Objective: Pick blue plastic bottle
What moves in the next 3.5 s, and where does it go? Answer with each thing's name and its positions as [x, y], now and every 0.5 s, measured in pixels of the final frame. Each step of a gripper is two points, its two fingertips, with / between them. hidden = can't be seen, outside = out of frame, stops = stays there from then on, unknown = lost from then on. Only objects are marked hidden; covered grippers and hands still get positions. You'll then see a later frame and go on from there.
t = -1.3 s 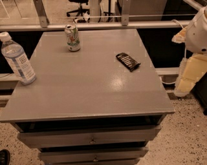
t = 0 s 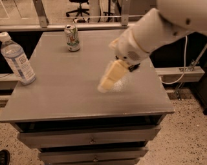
robot gripper: [102, 90]/[110, 45] [88, 88]/[99, 44] [70, 86]/[83, 44] [52, 84]/[67, 44] [36, 81]/[54, 44] [20, 78]/[41, 44] [7, 79]/[31, 46] [5, 71]/[21, 52]

